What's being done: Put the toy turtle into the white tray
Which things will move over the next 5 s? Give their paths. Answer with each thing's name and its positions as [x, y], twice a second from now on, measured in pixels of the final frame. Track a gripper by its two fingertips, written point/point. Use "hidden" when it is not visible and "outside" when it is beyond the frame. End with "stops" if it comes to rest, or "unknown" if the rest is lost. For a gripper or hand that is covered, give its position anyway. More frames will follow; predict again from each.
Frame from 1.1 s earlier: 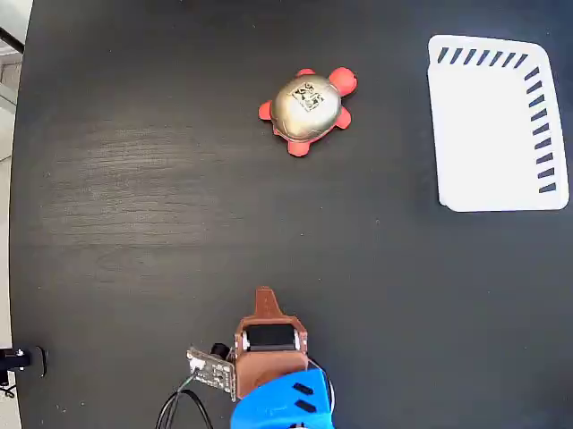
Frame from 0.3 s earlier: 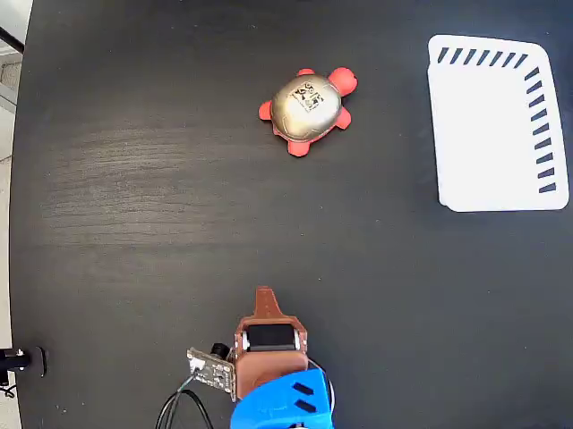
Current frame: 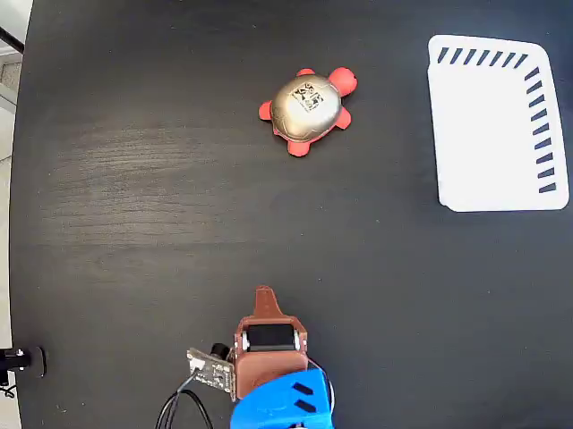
red toy turtle with metallic shell: [307, 109] [307, 109] [307, 109] [307, 109] [307, 109] [307, 109] [307, 109] [307, 109] [306, 107] [311, 107] [323, 102]
brown robot gripper: [263, 287]/[265, 292] [265, 284]/[266, 290] [284, 254]/[286, 261] [302, 202]/[304, 212] [304, 137]/[309, 154] [295, 73]/[320, 132] [281, 69]/[324, 134] [281, 70]/[325, 137] [283, 76]/[323, 138] [295, 84]/[325, 137] [307, 77]/[334, 131]

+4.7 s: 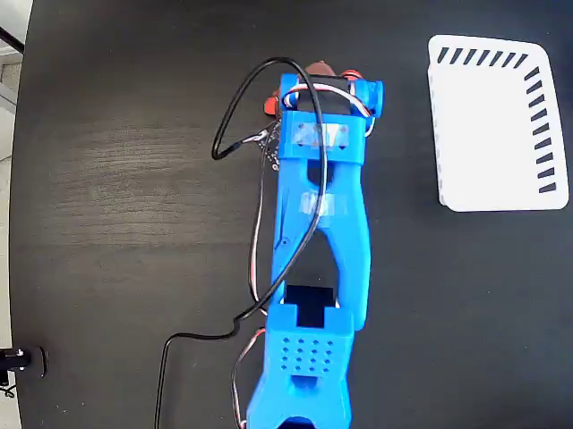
red toy turtle with metallic shell: [314, 107] [331, 97] [441, 125] [504, 141] [512, 134] [509, 124] [505, 116] [497, 115] [489, 113] stops
brown robot gripper: [299, 86]/[326, 136] [314, 69]/[342, 126] [437, 94]/[443, 156] [508, 113]/[497, 169] [519, 108]/[502, 161] [518, 97]/[498, 150] [499, 92]/[479, 143] [452, 96]/[438, 143] [405, 99]/[397, 143] [300, 141]/[299, 163] [265, 222]/[267, 229]

